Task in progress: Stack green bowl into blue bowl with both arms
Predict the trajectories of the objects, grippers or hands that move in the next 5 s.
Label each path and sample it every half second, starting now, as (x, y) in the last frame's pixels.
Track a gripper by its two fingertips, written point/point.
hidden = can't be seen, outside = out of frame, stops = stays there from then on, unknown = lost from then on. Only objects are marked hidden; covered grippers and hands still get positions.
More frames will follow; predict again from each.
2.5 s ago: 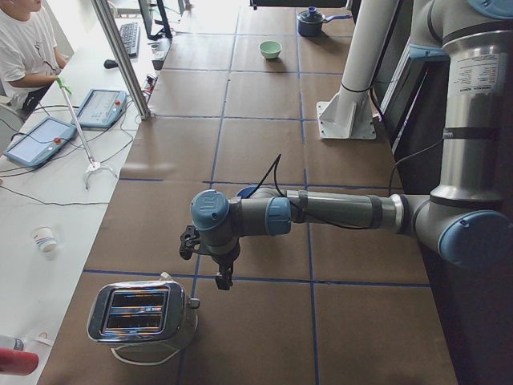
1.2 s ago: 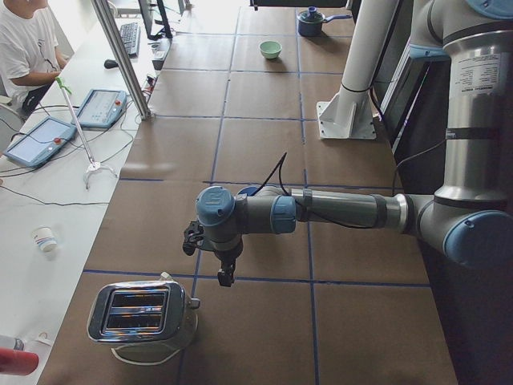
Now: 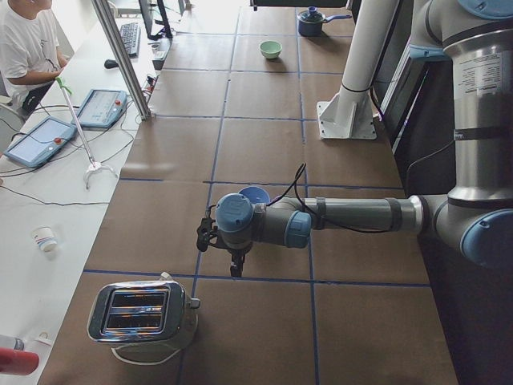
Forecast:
blue bowl: (253, 198) (253, 201) (252, 204) (249, 185) (245, 145) (245, 124) (249, 116) (252, 111) stops
robot's left gripper: (239, 264)/(243, 237) (252, 234)/(253, 211) (257, 227)/(258, 207) (255, 219)/(255, 209) (241, 157)/(241, 156) (252, 122)/(251, 121) (254, 122)/(254, 121) (256, 123)/(256, 121) (247, 115)/(246, 103) (240, 107)/(238, 90) (237, 103)/(236, 85)
robot's right gripper: (257, 15)/(255, 9) (257, 16)/(255, 11) (257, 19)/(253, 14) (259, 24)/(255, 19) (260, 27)/(257, 23) (262, 29)/(260, 26) (265, 30)/(263, 28) (266, 33)/(264, 31) (267, 43)/(265, 39) (269, 53)/(267, 50) (268, 53)/(268, 53)

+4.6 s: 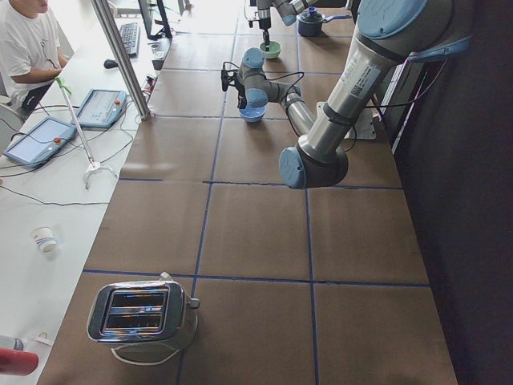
green bowl: (270, 50) (268, 49) hidden hidden hidden hidden hidden hidden hidden hidden (252, 107)
robot's left gripper: (239, 107)/(238, 90) (235, 102)/(234, 83) (224, 91)/(223, 70) (222, 92)/(220, 71) (222, 97)/(220, 76) (223, 98)/(221, 77) (223, 98)/(221, 77) (225, 112)/(224, 92) (220, 157)/(224, 136) (208, 212)/(216, 187) (199, 250)/(211, 223)
robot's right gripper: (269, 54)/(267, 51) (268, 53)/(268, 53) (259, 58)/(259, 58) (255, 86)/(256, 86) (258, 99)/(259, 99) (256, 101)/(256, 101) (251, 101)/(254, 100) (244, 59)/(251, 60) (237, 25)/(242, 25) (235, 18)/(237, 16) (243, 14)/(242, 10)

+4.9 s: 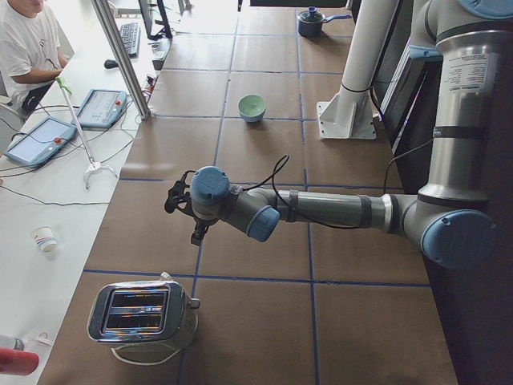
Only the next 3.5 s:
robot's left gripper: (200, 238)/(211, 212) (208, 274)/(219, 246) (219, 274)/(226, 245) (221, 264)/(226, 236) (221, 258)/(227, 230) (221, 252)/(229, 224) (224, 252)/(233, 224) (225, 253)/(233, 225)
robot's right gripper: (240, 15)/(240, 12) (248, 10)/(245, 6) (246, 7)/(243, 2) (245, 7)/(243, 2) (246, 6)/(244, 1) (248, 8)/(247, 2) (250, 8)/(249, 3) (253, 9)/(251, 4)

